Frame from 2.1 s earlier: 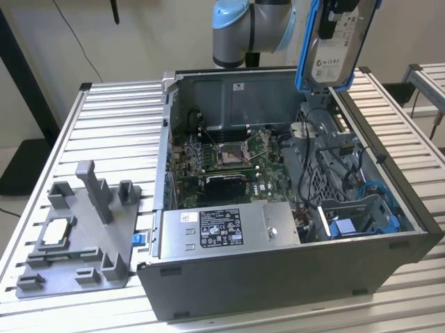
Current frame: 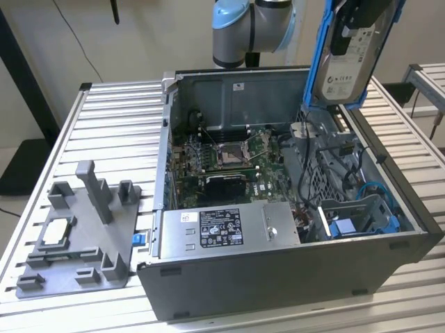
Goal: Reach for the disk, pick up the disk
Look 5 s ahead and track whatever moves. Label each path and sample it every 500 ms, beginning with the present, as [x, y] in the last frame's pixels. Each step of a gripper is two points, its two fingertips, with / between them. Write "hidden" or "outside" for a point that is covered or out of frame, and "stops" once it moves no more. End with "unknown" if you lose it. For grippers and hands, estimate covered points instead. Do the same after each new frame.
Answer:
hard disk in blue caddy: [349, 44] [353, 49] [357, 54] [361, 59] [364, 65] [371, 73] [378, 81] [386, 91] [389, 95] [392, 100] [395, 104]
black two-finger gripper: [338, 53]/[335, 49] [342, 59]/[339, 54] [347, 65]/[344, 60] [351, 70]/[348, 65] [356, 76]/[353, 71] [362, 85]/[359, 79] [369, 94]/[366, 88] [377, 104]/[373, 98] [380, 109]/[376, 102] [383, 113]/[379, 106] [386, 118]/[382, 111]

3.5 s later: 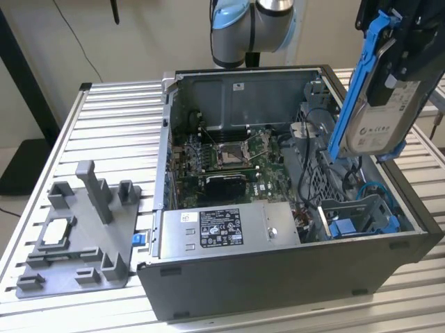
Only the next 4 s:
hard disk in blue caddy: [386, 91] [389, 95] [392, 100] [395, 104] [394, 109] [393, 116] [392, 125] [392, 134] [393, 142]
black two-finger gripper: [377, 104]/[373, 98] [380, 109]/[376, 102] [383, 113]/[379, 106] [386, 118]/[382, 111] [385, 123]/[381, 116] [384, 129]/[380, 122] [382, 138]/[378, 131] [382, 147]/[378, 140] [383, 155]/[379, 148]

